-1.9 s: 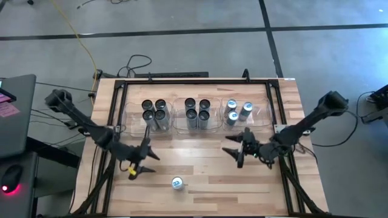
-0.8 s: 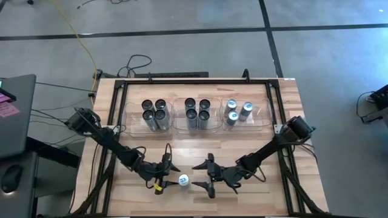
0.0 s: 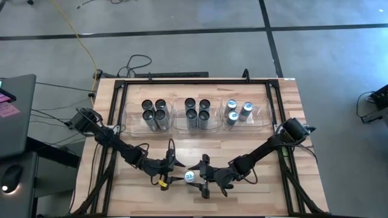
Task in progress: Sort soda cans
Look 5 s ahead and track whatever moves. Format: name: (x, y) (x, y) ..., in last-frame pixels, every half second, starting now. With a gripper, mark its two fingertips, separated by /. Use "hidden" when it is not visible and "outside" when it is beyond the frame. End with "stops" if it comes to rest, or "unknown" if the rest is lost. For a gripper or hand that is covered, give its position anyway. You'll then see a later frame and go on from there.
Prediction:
silver soda can: (190, 178) (191, 173) (226, 156) (246, 127) (250, 120) (250, 118) (247, 119) (245, 121) stops
robot's left gripper: (185, 167)/(184, 179) (183, 167)/(181, 178) (179, 163)/(177, 175) (178, 162)/(177, 174) (178, 163)/(177, 174) (179, 161)/(178, 172) (178, 161)/(177, 173) (178, 161)/(177, 173) (178, 161)/(177, 172) (170, 151)/(171, 164) (154, 148)/(155, 155)
robot's right gripper: (187, 183)/(188, 169) (188, 178)/(189, 169) (221, 160)/(225, 151) (244, 124)/(250, 119) (249, 117)/(256, 114) (245, 116)/(251, 113) (243, 118)/(249, 115) (239, 121)/(247, 117) (238, 121)/(249, 115) (235, 130)/(244, 121) (231, 144)/(231, 144)

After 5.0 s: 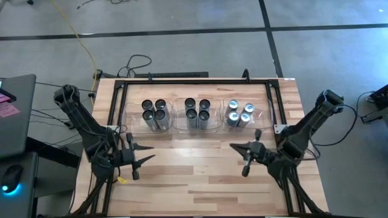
robot's left gripper: (154, 148)/(155, 155) (160, 150)/(160, 150) (150, 134)/(150, 134) (154, 129)/(154, 129) (155, 128)/(155, 128) (152, 127)/(152, 127) (153, 132)/(153, 132) stops
robot's right gripper: (231, 144)/(231, 144) (213, 147)/(213, 147) (233, 135)/(233, 135) (240, 127)/(240, 127) (242, 123)/(242, 123) (243, 126)/(243, 126) (243, 129)/(243, 128) stops

